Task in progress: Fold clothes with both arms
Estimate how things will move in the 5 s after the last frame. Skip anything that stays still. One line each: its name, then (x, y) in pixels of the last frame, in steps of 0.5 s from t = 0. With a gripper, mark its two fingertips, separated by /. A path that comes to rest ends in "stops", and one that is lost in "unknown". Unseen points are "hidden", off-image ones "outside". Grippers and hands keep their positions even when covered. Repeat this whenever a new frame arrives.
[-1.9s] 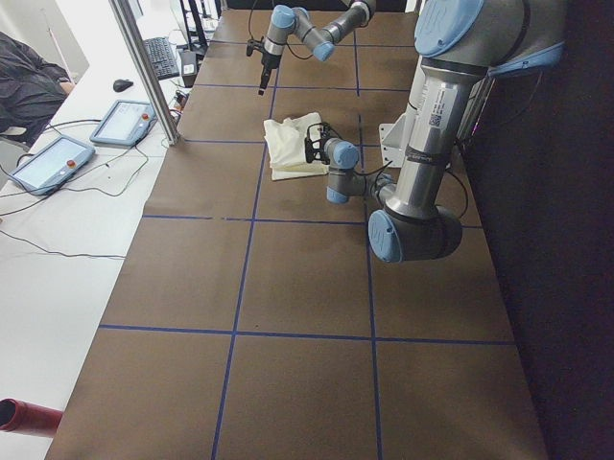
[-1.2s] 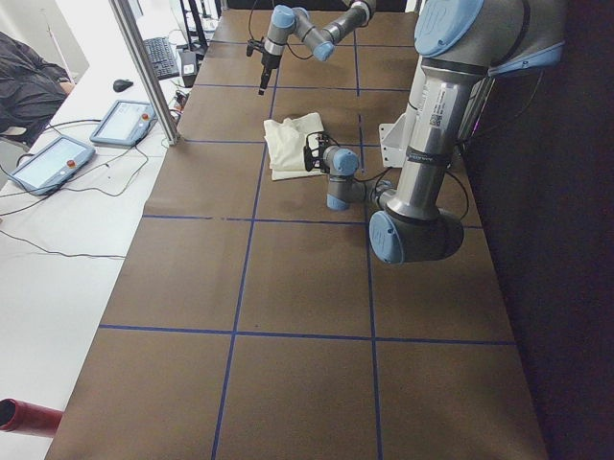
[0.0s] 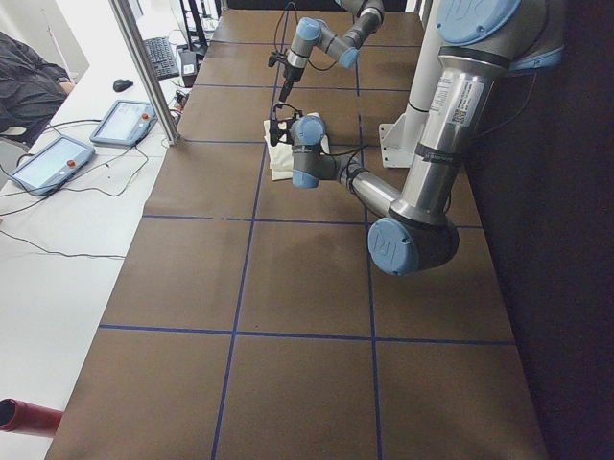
robot's left gripper: (292, 148)/(292, 123) (286, 154)/(288, 129) (286, 155)/(288, 130) (286, 157)/(288, 132) (286, 157)/(288, 132) (287, 158)/(289, 133) (284, 162)/(285, 137) (268, 166)/(266, 146) (270, 173)/(269, 158) (276, 167)/(275, 162) (273, 166)/(273, 166)
robot's right gripper: (281, 110)/(285, 102) (292, 121)/(295, 115) (291, 125)/(294, 120) (287, 121)/(287, 120) (275, 121)/(275, 121) (268, 123)/(269, 122) (255, 109)/(261, 101) (251, 78)/(255, 68) (252, 69)/(255, 60) stops

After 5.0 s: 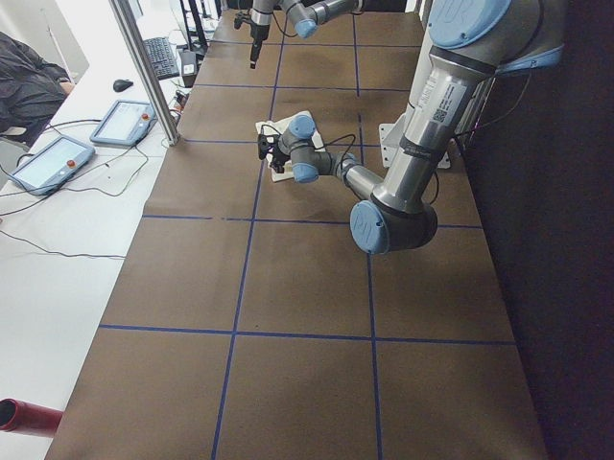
cream folded cloth: (290, 145) (282, 149) (275, 153) stops
robot's left gripper: (272, 166)/(272, 166) (250, 163)/(250, 162) (239, 167)/(239, 167) (237, 178)/(238, 171) (219, 195)/(230, 176) (191, 231)/(212, 213) (190, 288)/(213, 261) (226, 316)/(240, 284) (241, 317)/(254, 283) (244, 319)/(256, 285) (253, 325)/(263, 291)
robot's right gripper: (253, 69)/(256, 60) (253, 69)/(256, 60) (253, 69)/(256, 60) (254, 70)/(256, 60) (252, 49)/(252, 38) (267, 12)/(264, 1) outside (303, 0)/outside (303, 7)/outside (306, 8)/outside (308, 9)/outside

